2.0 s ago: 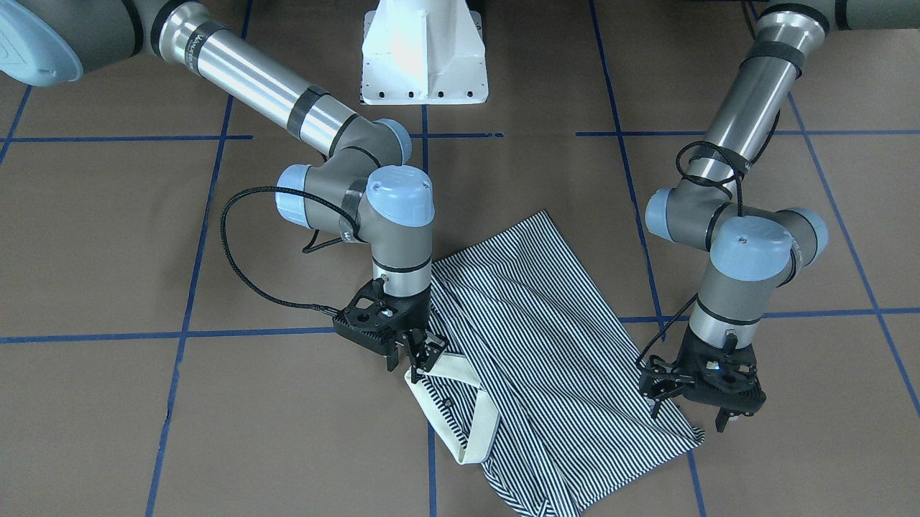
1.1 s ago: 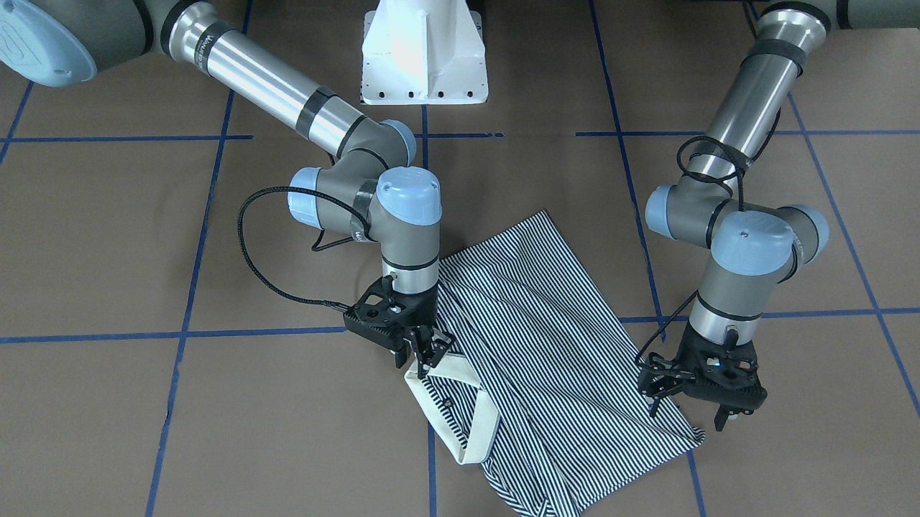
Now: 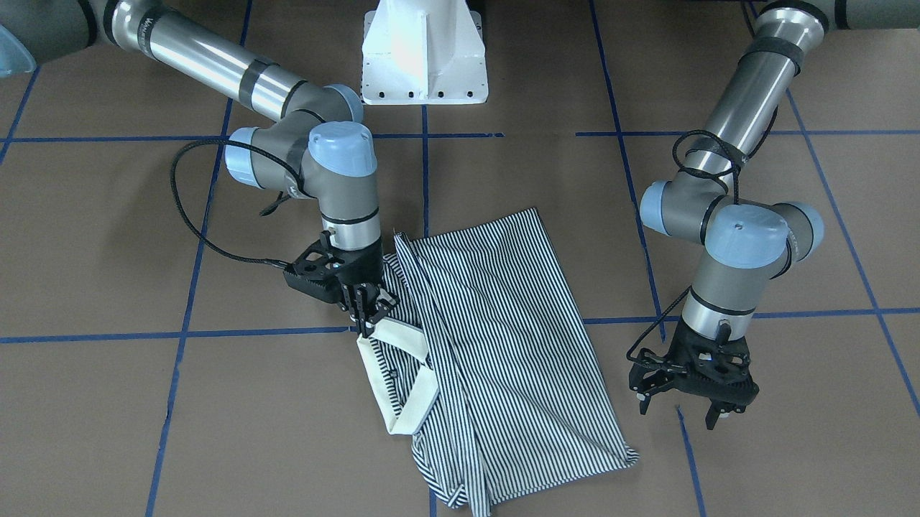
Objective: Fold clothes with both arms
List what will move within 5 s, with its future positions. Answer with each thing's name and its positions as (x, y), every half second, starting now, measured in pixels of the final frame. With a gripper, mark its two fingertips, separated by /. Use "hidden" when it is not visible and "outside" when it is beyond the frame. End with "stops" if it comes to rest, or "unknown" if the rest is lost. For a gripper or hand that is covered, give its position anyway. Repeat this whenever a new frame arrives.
striped shirt with white collar: (490, 365) (465, 353) (441, 341) (434, 337) stops
robot's left gripper: (706, 426)/(645, 411) (698, 423)/(638, 409) (687, 419)/(628, 404) (677, 414)/(618, 399) (673, 411)/(615, 395) stops
robot's right gripper: (369, 336)/(367, 335) (331, 298)/(329, 297) (317, 293)/(312, 291) (332, 258)/(290, 251) (374, 214)/(324, 214) (390, 191)/(347, 196) (376, 198)/(359, 201) (363, 207)/(362, 208) (349, 210)/(348, 210) (345, 195)/(343, 195) (365, 184)/(334, 186)

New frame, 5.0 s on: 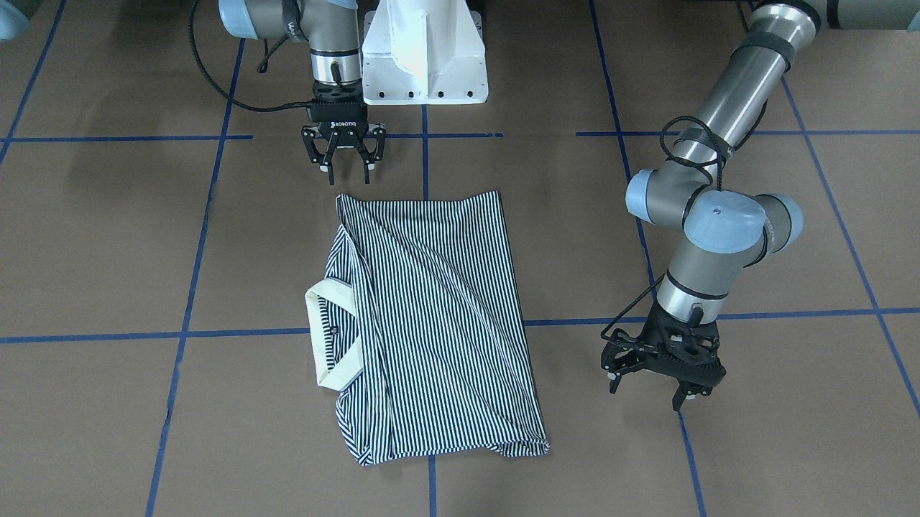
robot's right gripper: (364, 184)/(336, 186) (370, 207)/(318, 210) (378, 252)/(326, 253) (371, 260)/(320, 261) (344, 270)/(292, 272) (311, 283)/(257, 284) (343, 291)/(287, 292) (375, 312)/(320, 311) (376, 319)/(322, 317) (363, 328)/(310, 326) (308, 356)/(250, 354)

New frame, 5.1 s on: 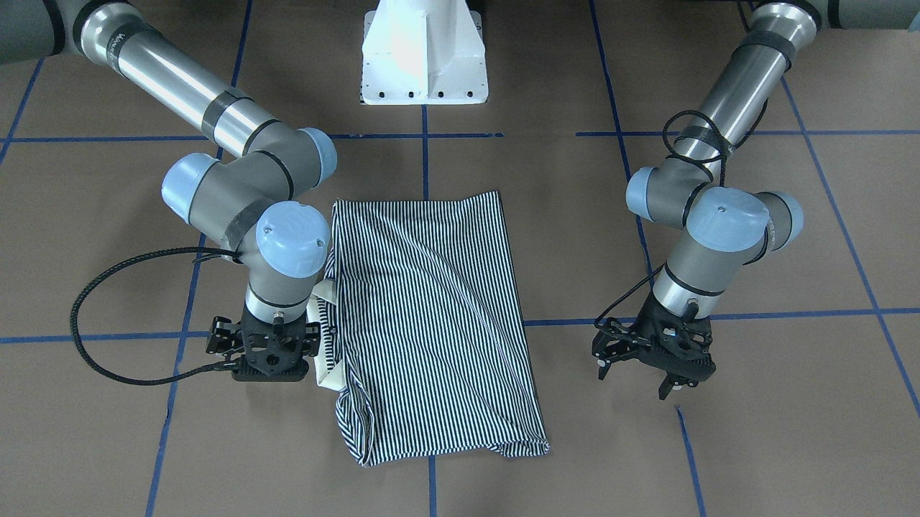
robot's left gripper: (658, 396)/(603, 377) (654, 395)/(598, 375) (643, 391)/(587, 370) (635, 387)/(578, 365) (635, 386)/(577, 364) (637, 381)/(580, 359) (621, 366)/(565, 343) (588, 305)/(538, 285) (557, 238)/(513, 225) (524, 216)/(495, 215) (500, 207)/(489, 208)
robot's right gripper: (295, 361)/(236, 359) (306, 367)/(246, 368) (351, 368)/(292, 364) (374, 382)/(316, 376) (379, 393)/(323, 389) (334, 412)/(275, 412) (289, 414)/(226, 416) (282, 336)/(224, 337) (302, 251)/(254, 249) (315, 236)/(272, 236) (315, 236)/(273, 236)

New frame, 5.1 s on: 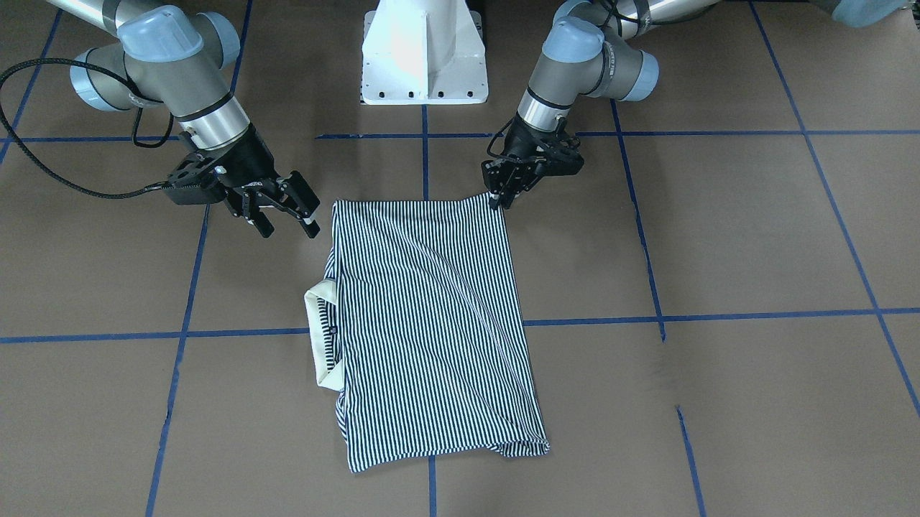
robot's left gripper: (497, 205)/(486, 206) (495, 200)/(481, 201) (497, 200)/(483, 201) (489, 200)/(486, 201) (486, 199)/(485, 199) stops
robot's right gripper: (314, 236)/(272, 236) (312, 236)/(270, 236) (312, 236)/(270, 235) (312, 236)/(270, 235) (329, 232)/(290, 229) (364, 220)/(325, 208) (377, 220)/(340, 204) (382, 226)/(349, 209) (382, 231)/(351, 214) (382, 232)/(353, 216) (371, 228)/(367, 226)

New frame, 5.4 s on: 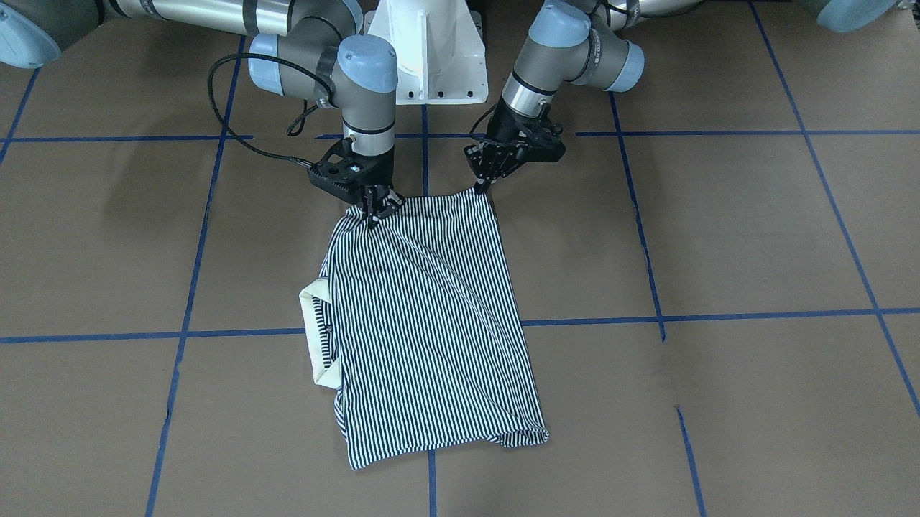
striped shirt with white collar: (425, 330) (429, 261) (432, 219) (432, 241) (433, 257) (433, 261) stops
robot's left gripper: (477, 186)/(476, 186) (479, 118)/(478, 118) (490, 77)/(489, 77) (495, 137)/(494, 137) (505, 210)/(504, 210) (511, 259)/(511, 259) (517, 278)/(516, 278) (541, 288)/(519, 287) (598, 299)/(545, 289) stops
robot's right gripper: (377, 222)/(374, 220) (383, 170)/(380, 169) (382, 117)/(379, 116) (391, 169)/(388, 168) (402, 247)/(399, 245) (404, 281)/(401, 279) (398, 288)/(395, 286) (409, 291)/(392, 284) (446, 268)/(398, 258) (452, 249)/(402, 245) (441, 265)/(391, 261)

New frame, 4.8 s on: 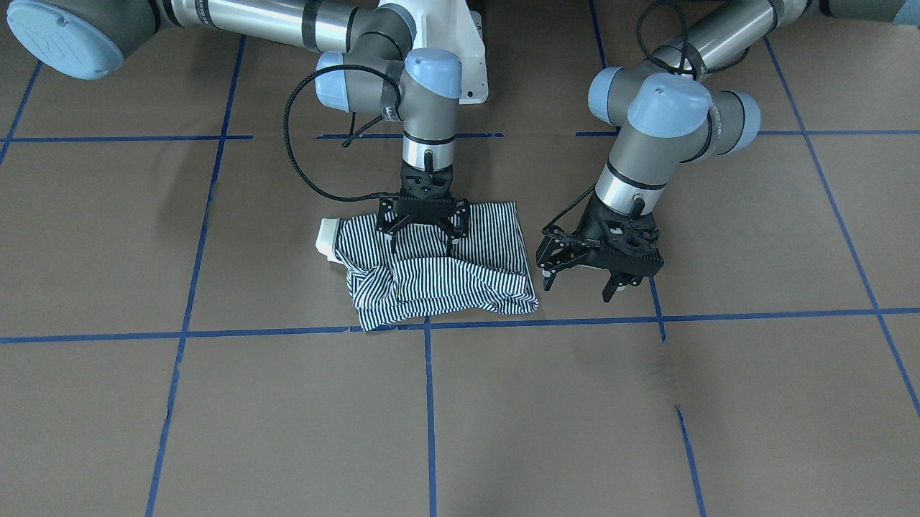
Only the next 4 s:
robot's left gripper: (603, 300)/(549, 289) (603, 300)/(549, 289) (602, 300)/(548, 289) (581, 295)/(528, 287) (524, 286)/(474, 284) (530, 297)/(480, 299) (583, 326)/(532, 324) (648, 349)/(594, 341) (651, 346)/(596, 333)
robot's right gripper: (447, 254)/(397, 251) (431, 297)/(381, 292) (402, 366)/(347, 358) (386, 393)/(324, 387) (360, 377)/(298, 373) (356, 374)/(295, 370) (356, 374)/(295, 370) (367, 355)/(306, 352) (380, 264)/(323, 259)

